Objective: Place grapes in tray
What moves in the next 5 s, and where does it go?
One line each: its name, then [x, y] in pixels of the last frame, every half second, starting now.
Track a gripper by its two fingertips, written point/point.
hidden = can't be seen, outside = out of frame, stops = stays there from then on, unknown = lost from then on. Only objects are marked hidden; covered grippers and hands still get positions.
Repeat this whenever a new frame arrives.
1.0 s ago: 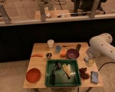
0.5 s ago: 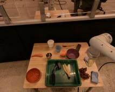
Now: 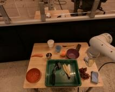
bunch of dark red grapes: [84, 73] [84, 73] [84, 73] [84, 73] [84, 73] [84, 73] [84, 73] [84, 73] [84, 73] [84, 73] [86, 72]
robot's right gripper: [89, 66]/[86, 53] [89, 66]/[86, 53] [89, 66]/[86, 53] [89, 66]/[86, 53] [89, 68]/[85, 56] [90, 75]/[86, 62] [90, 79]/[87, 66] [87, 80]/[85, 67] [83, 80]/[82, 69] [82, 75]/[81, 73] [86, 73]/[86, 72]

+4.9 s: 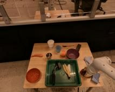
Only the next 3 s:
bunch of dark red grapes: [85, 72] [90, 68] [84, 67] [79, 66] [76, 70] [75, 74] [73, 81]
blue sponge: [96, 78] [99, 79] stops
robot's right gripper: [84, 73]/[84, 73] [91, 69]/[91, 68] [89, 66]/[89, 65] [80, 67]/[80, 66] [78, 73]/[77, 69] [78, 81]/[74, 67] [75, 84]/[71, 68]

